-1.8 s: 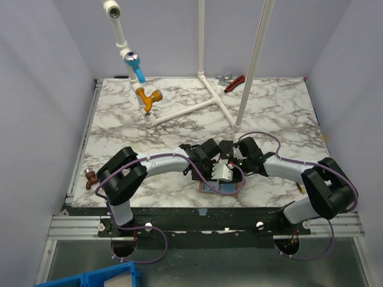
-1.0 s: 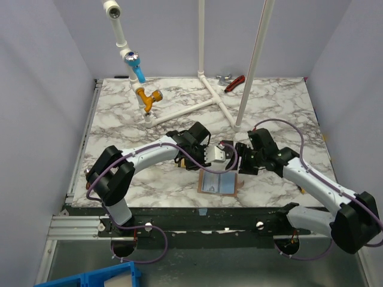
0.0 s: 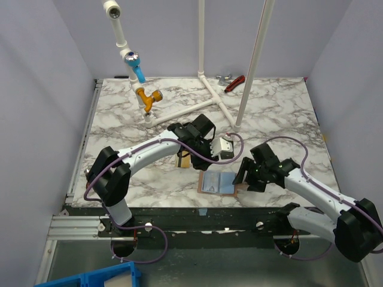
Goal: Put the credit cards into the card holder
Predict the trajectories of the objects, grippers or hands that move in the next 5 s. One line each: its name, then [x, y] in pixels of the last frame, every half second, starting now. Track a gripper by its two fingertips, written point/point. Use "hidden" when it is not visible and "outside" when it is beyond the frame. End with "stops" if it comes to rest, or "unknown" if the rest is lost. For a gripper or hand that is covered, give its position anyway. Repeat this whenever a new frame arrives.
brown card holder with blue lining: [218, 182] [218, 183] [209, 181] [205, 180] [201, 179] [201, 179] [207, 171] [212, 168] [213, 163] [214, 158] [212, 170]
robot's left gripper: [205, 164]/[206, 170] [207, 166]/[208, 172] [205, 173]/[205, 178] [205, 172]/[205, 178] [205, 174]/[205, 179] [205, 174]/[206, 180] [201, 159]/[203, 165] [189, 145]/[192, 150] [193, 154]/[195, 159] [199, 155]/[201, 159] [206, 164]/[208, 168]
robot's right gripper: [234, 182]/[248, 189] [230, 183]/[242, 190] [222, 180]/[229, 185] [219, 180]/[224, 184] [214, 180]/[217, 183] [212, 178]/[214, 180] [218, 170]/[218, 170] [225, 172]/[225, 172] [224, 160]/[224, 160] [217, 159]/[217, 159] [211, 170]/[212, 172]

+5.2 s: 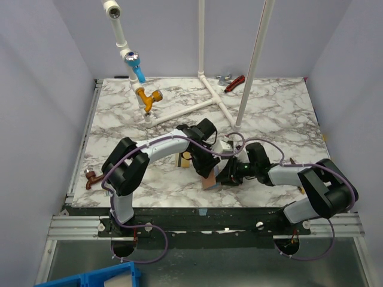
robot's left gripper: [206, 173]/[207, 177] [206, 177]/[207, 182] [207, 178]/[208, 183] [207, 178]/[207, 184] [207, 178]/[207, 183] [207, 178]/[207, 183] [207, 178]/[207, 184] [207, 180]/[206, 185] [209, 181]/[207, 187] [209, 181]/[207, 187] [208, 177]/[207, 183]
robot's right gripper: [214, 180]/[218, 182] [224, 179]/[230, 183] [227, 175]/[230, 176] [229, 174]/[230, 174] [231, 173]/[231, 173] [226, 169]/[232, 172] [227, 174]/[228, 174] [228, 175]/[228, 175] [221, 175]/[221, 175] [220, 177]/[220, 177] [217, 178]/[217, 178]

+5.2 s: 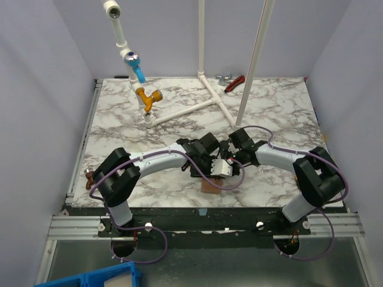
robot's left gripper: [202, 172]/[202, 178] [198, 180]/[197, 186] [194, 180]/[194, 186] [194, 181]/[193, 187] [192, 179]/[190, 186] [201, 172]/[200, 180] [199, 179]/[198, 187] [200, 179]/[199, 187] [207, 182]/[205, 189] [210, 186]/[207, 192] [208, 187]/[206, 193]
robot's right gripper: [217, 178]/[217, 178] [214, 178]/[214, 178] [214, 178]/[214, 178] [215, 179]/[215, 179] [215, 179]/[215, 179] [211, 178]/[211, 178] [205, 176]/[211, 177] [208, 176]/[218, 176] [218, 178]/[221, 177] stops

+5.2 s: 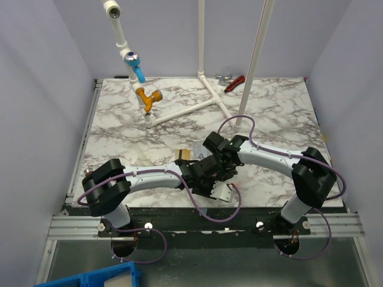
robot's left gripper: [208, 187]/[206, 193] [207, 188]/[205, 194] [206, 189]/[204, 194] [206, 189]/[204, 194] [205, 189]/[203, 195] [205, 189]/[203, 194] [205, 189]/[203, 194] [204, 189]/[202, 194] [203, 185]/[201, 191] [198, 179]/[195, 186] [184, 158]/[184, 172]
robot's right gripper: [222, 180]/[223, 180] [221, 179]/[221, 179] [214, 180]/[214, 180] [212, 180]/[212, 180] [210, 179]/[210, 179] [210, 179]/[210, 179] [210, 180]/[210, 180] [210, 182]/[210, 182] [209, 183]/[209, 183] [203, 183]/[210, 183] [200, 180]/[209, 180]

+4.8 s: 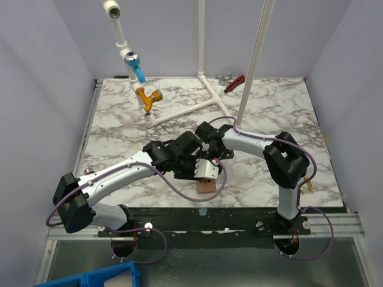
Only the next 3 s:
robot's left gripper: [191, 168]/[190, 176] [179, 155]/[180, 178] [151, 133]/[164, 154] [119, 139]/[139, 146] [125, 130]/[144, 134] [125, 123]/[144, 128] [127, 128]/[147, 133]
robot's right gripper: [201, 181]/[209, 181] [197, 173]/[209, 172] [191, 151]/[210, 148] [257, 138]/[275, 148] [272, 137]/[290, 148] [271, 128]/[289, 137] [264, 130]/[283, 135]

